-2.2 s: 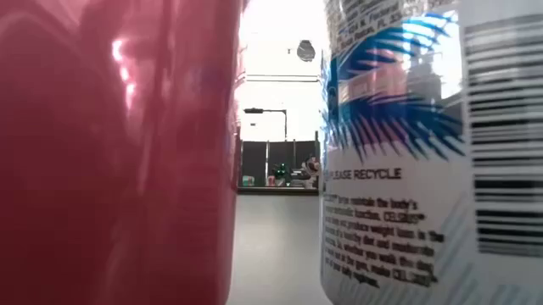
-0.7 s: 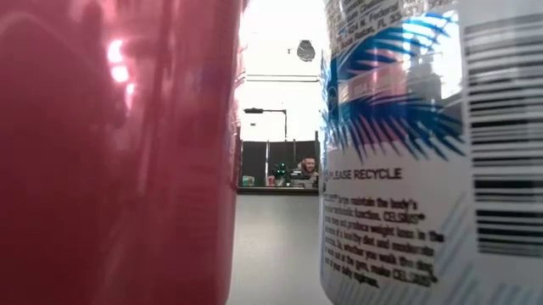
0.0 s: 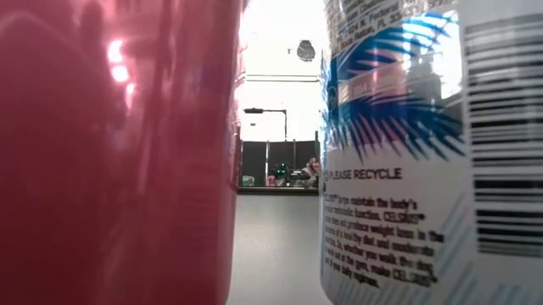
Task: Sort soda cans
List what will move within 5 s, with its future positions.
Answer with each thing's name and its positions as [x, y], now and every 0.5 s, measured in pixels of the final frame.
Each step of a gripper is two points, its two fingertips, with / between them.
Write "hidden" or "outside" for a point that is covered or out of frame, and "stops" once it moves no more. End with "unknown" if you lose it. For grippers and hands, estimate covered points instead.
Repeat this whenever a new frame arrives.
robot's left gripper: [127, 66]/[120, 60] [127, 66]/[120, 60] [127, 66]/[120, 60] [127, 65]/[120, 59] [128, 62]/[121, 55] [128, 60]/[122, 49] [138, 62]/[135, 52] [141, 79]/[143, 72] [142, 74]/[148, 69] [121, 99]/[130, 96] [118, 114]/[130, 112]

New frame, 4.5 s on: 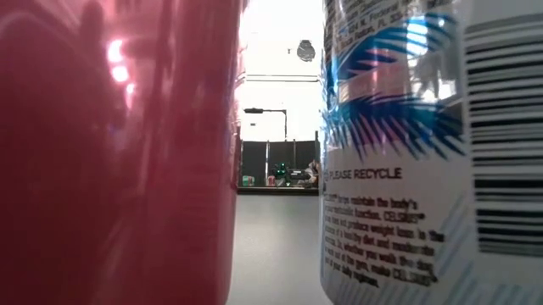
clear plastic bin: hidden hidden hidden hidden hidden [191, 142] [283, 148] [300, 157] stops
robot's left gripper: [121, 99]/[130, 96] [118, 114]/[130, 112] [114, 126]/[135, 124] [113, 141]/[132, 141] [157, 144]/[157, 144] [246, 142]/[246, 142] [342, 126]/[342, 126] [347, 139]/[351, 136] [339, 126]/[350, 117] [256, 85]/[265, 82] [176, 117]/[184, 117]

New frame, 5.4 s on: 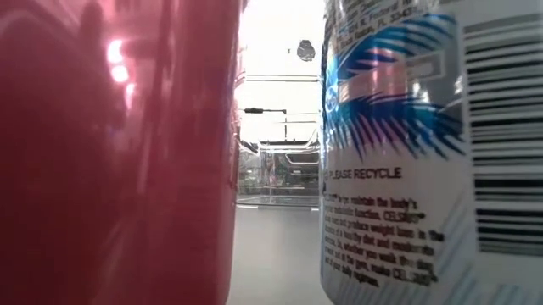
robot's left gripper: [166, 138]/[174, 136] [164, 156]/[173, 155] [170, 163]/[171, 163] [187, 155]/[188, 155] [208, 156]/[209, 155] [212, 158]/[213, 158] [218, 158]/[222, 157] [214, 138]/[219, 136] [213, 140]/[218, 138] [214, 139]/[219, 138] [209, 147]/[213, 146]

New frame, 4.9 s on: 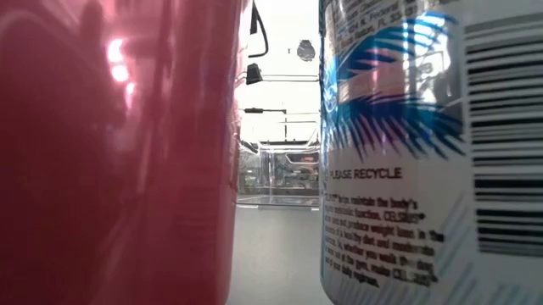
robot's left gripper: [214, 142]/[218, 141] [206, 149]/[211, 148] [213, 147]/[218, 146] [214, 147]/[219, 145] [214, 147]/[219, 145] [217, 146]/[223, 144] [216, 143]/[231, 138] [209, 97]/[222, 91] [195, 62]/[203, 57] [206, 55]/[213, 48] [214, 46]/[221, 37]
robot's right gripper: [429, 87]/[421, 97] [429, 87]/[421, 97] [429, 87]/[421, 97] [429, 87]/[421, 97] [429, 87]/[421, 97] [429, 87]/[421, 97] [429, 87]/[421, 97] [429, 87]/[421, 97] [429, 87]/[421, 97] [429, 87]/[421, 97] [419, 53]/[414, 65]

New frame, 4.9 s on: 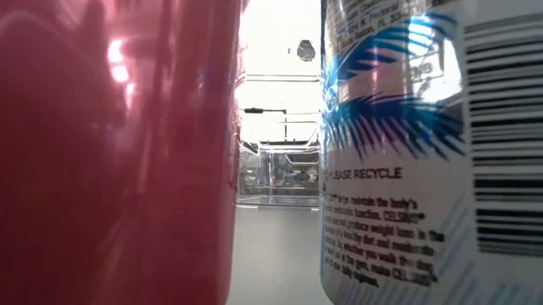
clear plastic bin: [299, 161] [299, 161] [299, 161] [299, 161] [299, 161] [299, 161] [299, 161] [278, 161] [268, 161] stops
robot's left gripper: [210, 51]/[217, 44] [216, 38]/[218, 30] [168, 15]/[162, 2] [137, 26]/[128, 13] [134, 20]/[124, 7] [134, 20]/[124, 6] [133, 21]/[124, 6] [131, 26]/[122, 12] stops
robot's right gripper: [422, 73]/[415, 84] [403, 34]/[403, 45] [381, 74]/[391, 77] [396, 124]/[408, 124] [403, 154]/[414, 152] [423, 185]/[430, 184] [395, 180]/[395, 180] [344, 173]/[344, 174] [336, 181]/[337, 181] [334, 179]/[339, 180] [326, 148]/[335, 150]

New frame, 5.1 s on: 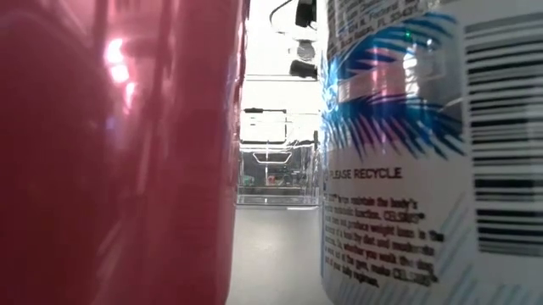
robot's left gripper: [129, 28]/[120, 14] [130, 27]/[121, 14] [125, 25]/[118, 8] outside outside outside outside [55, 42]/[64, 31] [69, 46]/[76, 36] [67, 59]/[81, 39] [69, 75]/[77, 62]
robot's right gripper: [326, 135]/[334, 137] [336, 64]/[342, 69] [353, 25]/[357, 31] outside/[439, 2] outside outside [371, 37]/[369, 47] [368, 38]/[366, 48] [362, 43]/[361, 52] stops

